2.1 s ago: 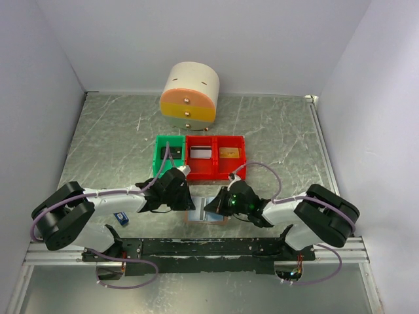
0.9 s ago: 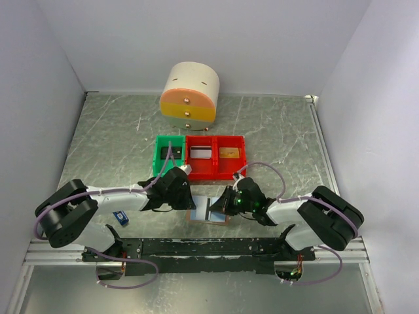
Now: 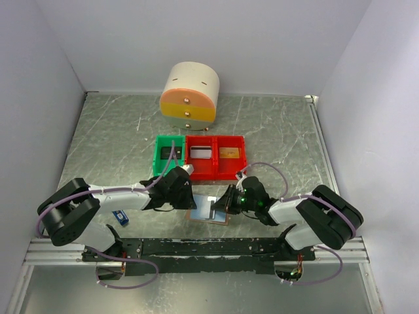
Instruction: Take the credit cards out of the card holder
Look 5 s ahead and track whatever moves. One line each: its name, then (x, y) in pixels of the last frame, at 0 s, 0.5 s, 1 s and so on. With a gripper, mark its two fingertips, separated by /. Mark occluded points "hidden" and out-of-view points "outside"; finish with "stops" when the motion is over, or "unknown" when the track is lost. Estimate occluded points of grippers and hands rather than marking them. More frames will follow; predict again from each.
silver credit card with black stripe: (207, 208) (207, 208) (207, 208) (208, 208) (208, 207) (209, 207) (215, 206) (213, 195) (211, 183) hidden hidden
robot's left gripper: (195, 207)/(195, 207) (194, 208)/(196, 208) (201, 208)/(201, 208) (200, 207)/(201, 207) (200, 207)/(201, 207) (199, 206)/(199, 206) (190, 206)/(192, 206) (181, 202)/(191, 202) (168, 199)/(187, 197) (149, 199)/(168, 194) (144, 201)/(164, 194)
robot's right gripper: (212, 207)/(213, 207) (211, 205)/(213, 206) (210, 204)/(212, 206) (210, 206)/(213, 207) (211, 207)/(213, 209) (212, 207)/(212, 207) (217, 206)/(217, 206) (217, 199)/(217, 199) (213, 185)/(213, 185) (206, 155)/(207, 155) (202, 147)/(203, 147)

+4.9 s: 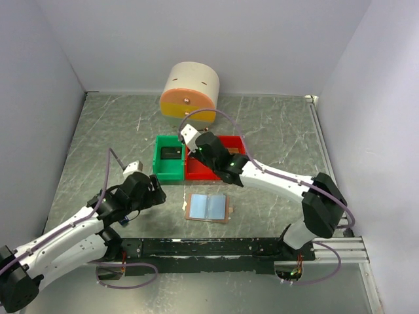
robot's left gripper: (145, 201)/(164, 195) (140, 199)/(159, 192) (141, 199)/(160, 191) (140, 196)/(160, 188) (140, 196)/(160, 189) (141, 196)/(161, 190) (159, 197)/(176, 193) (172, 199)/(187, 196) (174, 200)/(189, 198) (183, 209)/(195, 209) (187, 208)/(193, 208)
robot's right gripper: (203, 149)/(203, 148) (200, 152)/(201, 151) (201, 149)/(201, 148) (199, 150)/(200, 149) (202, 151)/(202, 149) (202, 153)/(203, 150) (205, 163)/(211, 159) (215, 199)/(222, 199) (219, 207)/(228, 208) (218, 208)/(219, 208) (216, 208)/(216, 208)

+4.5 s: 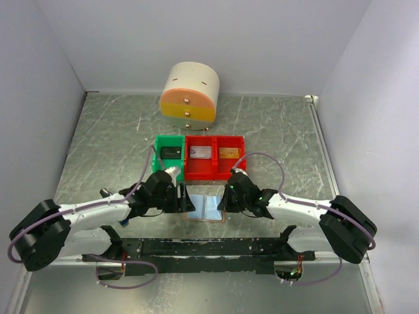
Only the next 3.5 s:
robot's left gripper: (183, 209)/(195, 209) (187, 208)/(193, 208) (195, 204)/(195, 204) (196, 207)/(196, 207) (193, 203)/(193, 203) (193, 206)/(193, 206) (189, 204)/(197, 205) (177, 197)/(195, 197)
robot's right gripper: (218, 208)/(219, 208) (216, 207)/(216, 208) (215, 208)/(215, 208) (215, 207)/(215, 207) (218, 203)/(219, 203) (217, 204)/(218, 204) (214, 204)/(221, 203) (219, 186)/(231, 185)

